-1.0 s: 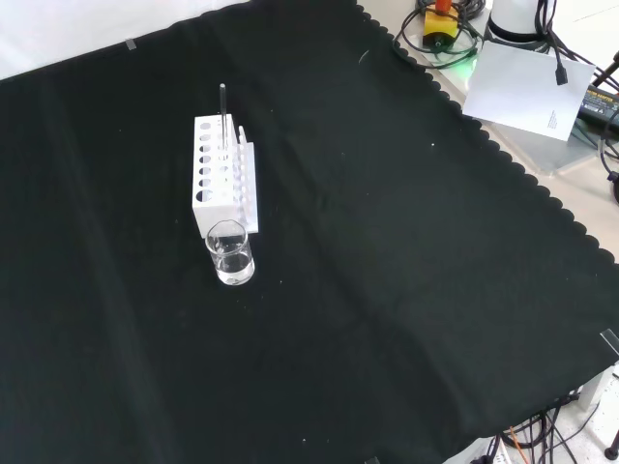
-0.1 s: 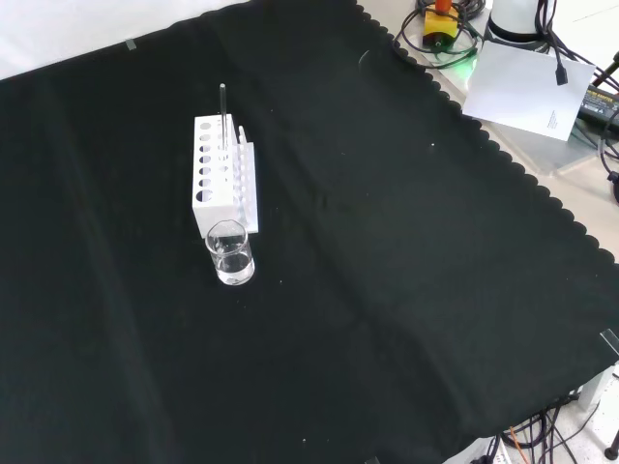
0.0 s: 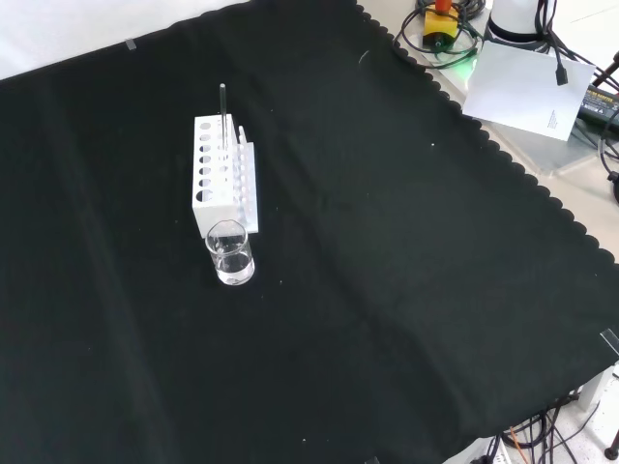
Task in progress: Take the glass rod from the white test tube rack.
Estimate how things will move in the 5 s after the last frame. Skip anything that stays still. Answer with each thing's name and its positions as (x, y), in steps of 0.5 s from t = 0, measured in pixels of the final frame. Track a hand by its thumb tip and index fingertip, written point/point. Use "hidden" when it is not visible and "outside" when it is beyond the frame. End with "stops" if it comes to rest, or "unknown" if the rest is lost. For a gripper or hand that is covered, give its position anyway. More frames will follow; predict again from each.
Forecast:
white robot hand: outside outside outside outside outside outside (223, 49)/(152, 30) (230, 73)/(164, 61) (240, 89)/(177, 80) (246, 99)/(185, 92) (245, 104)/(190, 101)

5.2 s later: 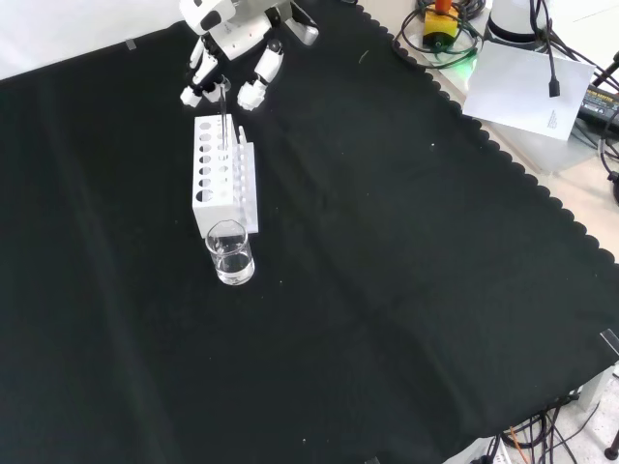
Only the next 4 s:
clear glass rod: (224, 134) (224, 134) (223, 134) (223, 136) (224, 138) (220, 136) (222, 136) (226, 113) (228, 100)
white robot hand: (244, 105)/(192, 104) (248, 107)/(203, 101) (235, 102)/(202, 101) (227, 103)/(202, 107) (229, 111)/(202, 115) (225, 109)/(211, 109) (232, 106)/(221, 106) (236, 76)/(226, 73) (238, 61)/(228, 57)

